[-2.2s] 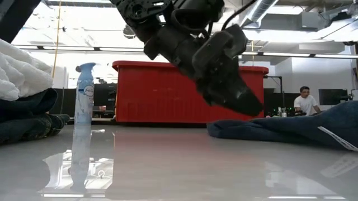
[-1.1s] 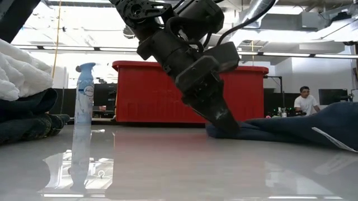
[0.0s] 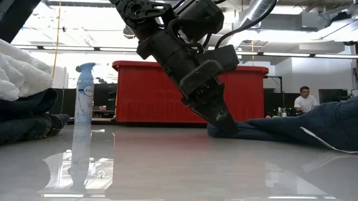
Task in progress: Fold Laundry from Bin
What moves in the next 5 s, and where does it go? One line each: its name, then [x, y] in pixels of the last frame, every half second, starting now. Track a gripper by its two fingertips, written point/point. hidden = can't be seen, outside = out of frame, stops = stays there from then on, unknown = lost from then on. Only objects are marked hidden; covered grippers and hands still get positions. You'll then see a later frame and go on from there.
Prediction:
dark blue jeans with white tag: [304, 126] [303, 125] [301, 125] [299, 126] [304, 125] [306, 125] [306, 125] [306, 125] [305, 125] [300, 125] [295, 125]
robot's left gripper: [236, 126]/[240, 125] [235, 126]/[240, 125] [234, 126]/[238, 125] [235, 119]/[239, 118] [232, 109]/[235, 109] [245, 98]/[248, 98] [244, 102]/[247, 104] [251, 112]/[254, 115] [249, 128]/[249, 130] [227, 114]/[227, 114] [225, 111]/[225, 111]

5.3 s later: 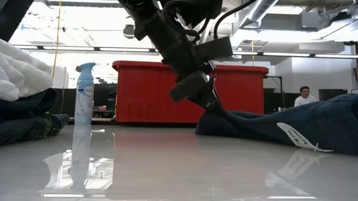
dark blue jeans with white tag: [291, 125] [290, 127] [289, 129] [288, 130] [287, 131] [286, 132] [288, 132] [291, 133] stops
robot's left gripper: [226, 108]/[226, 108] [224, 105]/[224, 106] [224, 104]/[224, 105] [218, 101]/[217, 102] [209, 55]/[209, 56] [229, 37]/[229, 37] [229, 108]/[229, 108] [220, 136]/[221, 136] [219, 130]/[219, 130] [219, 112]/[220, 112] [242, 66]/[243, 65]
robot's right gripper: outside [322, 45]/[318, 48] [308, 115]/[308, 115] [332, 148]/[331, 148] [338, 153]/[337, 152] [341, 154]/[340, 153] [357, 156]/[355, 155] outside [347, 100]/[346, 100] outside outside

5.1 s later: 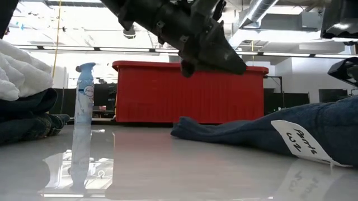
dark blue jeans with white tag: [291, 132] [291, 132] [291, 132] [286, 131] [251, 125] [239, 124] [233, 123] [220, 122] [208, 123] stops
robot's left gripper: [245, 65]/[247, 63] [243, 70]/[244, 68] [201, 107]/[201, 106] [194, 119]/[194, 119] [182, 135]/[182, 135] [182, 108]/[182, 108] [216, 92]/[216, 92] [222, 119]/[222, 119] [218, 130]/[218, 130] stops
robot's right gripper: outside [314, 89]/[311, 90] [309, 64]/[309, 65] [326, 95]/[324, 95] [312, 80]/[310, 81] [267, 85]/[266, 85] [261, 114]/[261, 114] [259, 137]/[259, 137] [234, 100]/[234, 100] [279, 71]/[261, 70] [289, 134]/[250, 116]

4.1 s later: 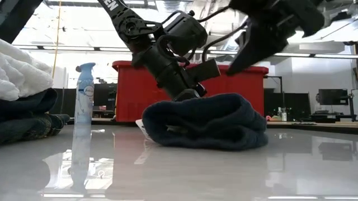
dark blue jeans with white tag: [205, 123] [205, 123] [205, 123] [205, 123] [207, 122] [210, 122] [219, 120] [232, 118] [245, 116] [252, 116] [257, 116]
robot's left gripper: [219, 129]/[219, 129] [219, 129]/[219, 129] [219, 129]/[219, 129] [220, 129]/[220, 129] [220, 129]/[220, 129] [220, 129]/[220, 129] [219, 103]/[219, 103] [207, 123]/[207, 123] [207, 121]/[207, 121] [236, 105]/[236, 105] [216, 140]/[216, 140]
robot's right gripper: [229, 78]/[229, 78] [286, 75]/[259, 71] [276, 138]/[242, 116] [277, 156]/[241, 133] [259, 152]/[238, 138] [266, 154]/[265, 154] [272, 135]/[272, 135] [290, 135]/[289, 135] [308, 130]/[306, 130] [312, 131]/[310, 131] [317, 133]/[315, 133]

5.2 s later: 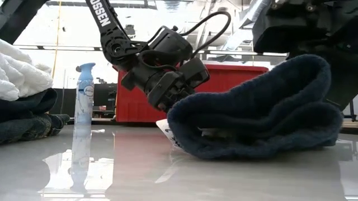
dark blue jeans with white tag: [261, 116] [262, 110] [263, 113] [264, 116] [265, 116] [268, 117] [270, 119] stops
robot's left gripper: [215, 142]/[215, 142] [210, 146]/[210, 146] [208, 147]/[208, 147] [207, 147]/[207, 147] [207, 147]/[207, 147] [211, 144]/[211, 144] stops
robot's right gripper: [319, 132]/[318, 132] [285, 99]/[285, 100] [262, 87]/[262, 87] [282, 109]/[283, 109] [292, 114]/[293, 114] [298, 115]/[300, 116] [307, 116]/[311, 119] [314, 117]/[319, 120] [332, 113]/[343, 118] [340, 92]/[344, 103] outside/[268, 22]

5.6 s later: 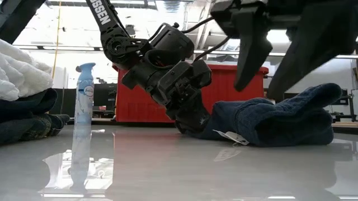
dark blue jeans with white tag: [272, 120] [264, 118] [263, 115] [262, 116] [268, 117] [268, 117] [268, 117] [258, 117] [251, 117] stops
robot's left gripper: [218, 141]/[218, 141] [219, 141]/[219, 141] [220, 140]/[220, 140] [220, 140]/[220, 140] [225, 135]/[225, 135] [229, 130]/[229, 130] stops
robot's right gripper: [275, 91]/[243, 84] [258, 110]/[238, 97] [254, 85]/[246, 80] [260, 83]/[254, 82] [250, 38]/[247, 42] [289, 17]/[289, 17] [293, 125]/[293, 125] [271, 114]/[271, 114] [246, 90]/[246, 90] [242, 64]/[242, 64] [258, 48]/[257, 48]

